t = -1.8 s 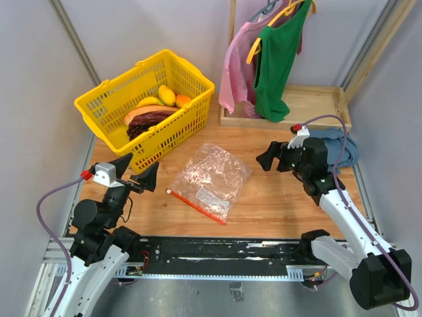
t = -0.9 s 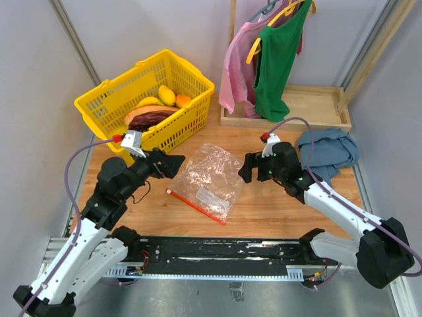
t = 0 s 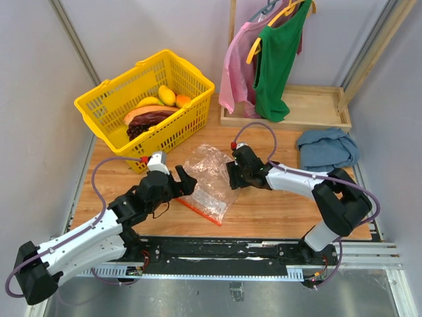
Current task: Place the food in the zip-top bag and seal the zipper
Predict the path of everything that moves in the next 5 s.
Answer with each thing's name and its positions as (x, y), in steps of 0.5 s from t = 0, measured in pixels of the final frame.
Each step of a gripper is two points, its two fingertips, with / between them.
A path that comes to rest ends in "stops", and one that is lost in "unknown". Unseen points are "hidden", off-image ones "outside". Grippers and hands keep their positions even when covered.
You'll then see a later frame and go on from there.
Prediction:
clear zip-top bag with orange zipper: (208, 184) (216, 178) (221, 174) (220, 173) (221, 173) (225, 167) (227, 163) (228, 162) (226, 162) (227, 164) (226, 169)
robot's left gripper: (176, 182)/(195, 179) (176, 186)/(194, 180) (180, 189)/(197, 181) (177, 185)/(192, 175) (170, 187)/(184, 176) (170, 189)/(184, 178) (172, 189)/(186, 178) (171, 189)/(185, 178) (170, 188)/(184, 178) (171, 186)/(185, 176) (179, 184)/(191, 175)
robot's right gripper: (231, 184)/(241, 181) (245, 178)/(245, 178) (245, 181)/(258, 183) (223, 184)/(240, 174) (205, 202)/(217, 186) (213, 196)/(216, 192) (218, 185)/(222, 182) (211, 192)/(222, 180) (208, 185)/(216, 179) (213, 181)/(214, 180) (213, 180)/(213, 179)

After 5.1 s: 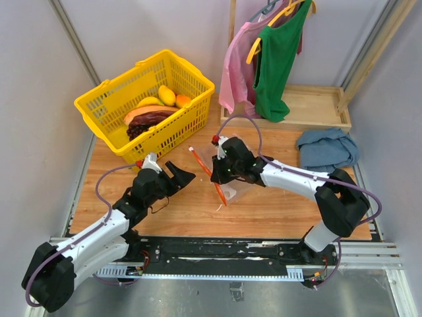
clear zip-top bag with orange zipper: (226, 170) (222, 172) (220, 174) (217, 176) (216, 177) (215, 177) (215, 177) (214, 167) (209, 155) (205, 160) (205, 159)
robot's left gripper: (183, 181)/(194, 174) (192, 177)/(196, 174) (195, 175)/(198, 172) (196, 176)/(198, 174) (198, 175)/(199, 174) (197, 174)/(197, 174) (198, 176)/(198, 176) (197, 169)/(197, 169) (190, 159)/(190, 159) (194, 163)/(194, 163) (191, 165)/(191, 165)
robot's right gripper: (211, 180)/(211, 180) (207, 182)/(207, 181) (204, 183)/(205, 182) (201, 183)/(201, 183) (199, 185)/(200, 184) (203, 184)/(205, 183) (207, 184)/(211, 181) (216, 173)/(216, 173) (225, 154)/(226, 154) (214, 162)/(219, 158) (218, 156)/(218, 156)

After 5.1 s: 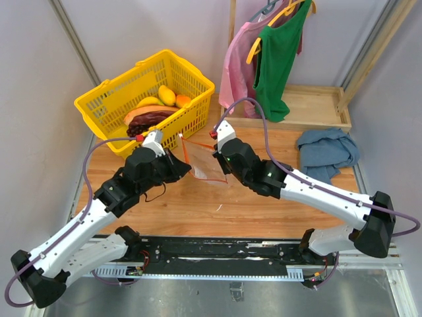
clear zip-top bag with orange zipper: (206, 159) (212, 160) (215, 163) (217, 163) (214, 153) (223, 154) (226, 155) (235, 150) (237, 149) (236, 152) (235, 153)
robot's left gripper: (190, 166)/(190, 166) (189, 167)/(189, 167) (200, 168)/(200, 168) (198, 166)/(198, 166) (185, 162)/(185, 162) (195, 167)/(195, 167) (198, 162)/(204, 162) (179, 133)/(197, 133) (135, 111)/(158, 107) (120, 115)/(140, 110) (126, 103)/(144, 104)
robot's right gripper: (220, 154)/(220, 154) (230, 149)/(231, 148) (215, 161)/(225, 154) (222, 158)/(226, 155) (245, 143)/(245, 142) (245, 147)/(245, 147) (246, 148)/(246, 148) (249, 142)/(249, 142) (250, 143)/(250, 143) (248, 146)/(248, 146) (245, 147)/(245, 147)

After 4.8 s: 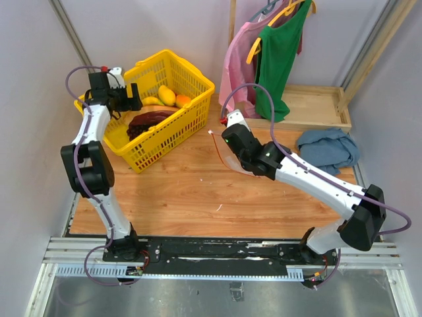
dark red meat slab with orange rind: (152, 117) (152, 118) (154, 120) (153, 121) (152, 122) (154, 123) (154, 122) (156, 122) (159, 120) (154, 102) (155, 90)
yellow banana: (149, 104) (148, 103) (148, 103) (148, 103) (148, 103) (148, 103) (148, 102) (147, 102) (144, 103) (142, 112) (141, 112)
orange fruit: (183, 102) (183, 102) (183, 102) (183, 102) (183, 102) (183, 102) (181, 100) (181, 97) (177, 91) (179, 95) (182, 99)
robot's left gripper: (122, 105)/(142, 104) (133, 110)/(150, 111) (138, 115)/(153, 116) (138, 115)/(154, 116) (136, 114)/(151, 115) (137, 123)/(152, 124) (140, 126)/(149, 126) (150, 135)/(160, 134) (156, 130)/(157, 130) (147, 111)/(150, 111) (142, 103)/(144, 102)

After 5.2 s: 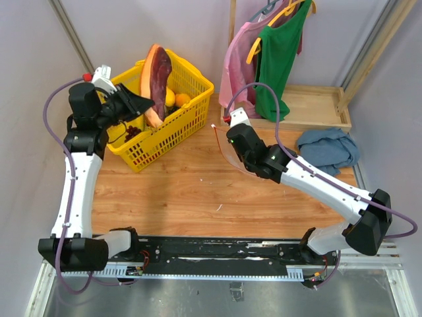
clear zip-top bag with orange zipper: (237, 149) (238, 146) (239, 145) (236, 146) (232, 156) (225, 161) (222, 163) (218, 166) (217, 172) (216, 178) (214, 178)
dark red meat slab with orange rind: (156, 85) (189, 120) (204, 148) (207, 164) (209, 164) (209, 164) (208, 161) (212, 164) (213, 170) (213, 176) (216, 176)
robot's left gripper: (151, 102)/(153, 101) (184, 141)/(186, 140) (193, 160)/(195, 160) (196, 173)/(198, 172) (203, 170)/(204, 168) (203, 169)/(205, 167) (200, 165)/(202, 163) (206, 167)/(208, 165) (206, 166)/(208, 164) (201, 167)/(209, 162) (186, 180)/(195, 174)
robot's right gripper: (245, 144)/(245, 144) (246, 139)/(246, 139) (244, 139)/(244, 139) (243, 140)/(243, 140) (229, 150)/(229, 150) (219, 158)/(219, 158) (212, 166)/(212, 166) (208, 169)/(208, 169) (207, 170)/(207, 170) (211, 166)/(211, 166) (214, 164)/(214, 164)

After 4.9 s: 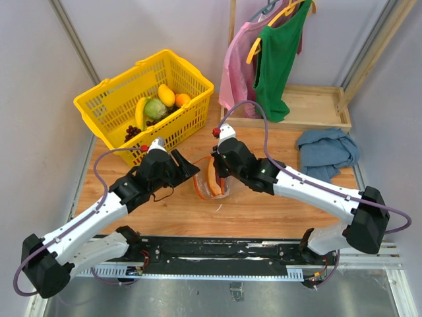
clear zip-top bag with orange zipper: (215, 178) (213, 178) (214, 175) (219, 164) (224, 161) (236, 160) (237, 159) stops
dark red meat slab with orange rind: (216, 176) (216, 176) (216, 175) (214, 172) (219, 167) (236, 162) stops
robot's left gripper: (189, 174)/(198, 168) (189, 194)/(197, 188) (204, 188)/(204, 188) (214, 150)/(214, 150) (216, 153)/(216, 153) (216, 158)/(216, 158) (215, 162)/(215, 162) (207, 154)/(218, 154) (169, 118)/(190, 116) (128, 118)/(148, 111) (125, 134)/(141, 127)
robot's right gripper: (214, 164)/(214, 164) (214, 164)/(214, 164) (215, 164)/(215, 164) (231, 151)/(231, 151) (240, 140)/(240, 140) (251, 140)/(251, 140) (255, 142)/(255, 142) (248, 144)/(248, 144) stops

